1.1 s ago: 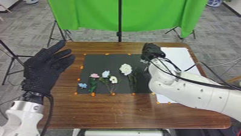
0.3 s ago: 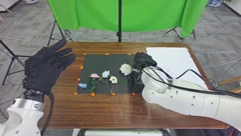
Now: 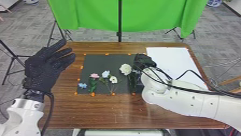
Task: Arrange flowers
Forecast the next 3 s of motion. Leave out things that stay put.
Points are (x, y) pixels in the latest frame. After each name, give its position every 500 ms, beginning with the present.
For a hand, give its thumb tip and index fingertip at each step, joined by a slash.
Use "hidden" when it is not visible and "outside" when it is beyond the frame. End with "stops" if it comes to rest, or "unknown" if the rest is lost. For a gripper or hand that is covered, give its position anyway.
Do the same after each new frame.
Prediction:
left robot hand: (64, 40)/(71, 49) (65, 42)/(71, 51) (65, 43)/(71, 52) (60, 45)/(68, 54) (56, 47)/(65, 57) (53, 51)/(63, 60) (54, 54)/(64, 63)
right robot hand: (136, 71)/(135, 68) (137, 71)/(134, 68) (138, 69)/(133, 66) (150, 54)/(146, 56) (163, 40)/(160, 45) (171, 40)/(167, 47) (170, 46)/(166, 53)

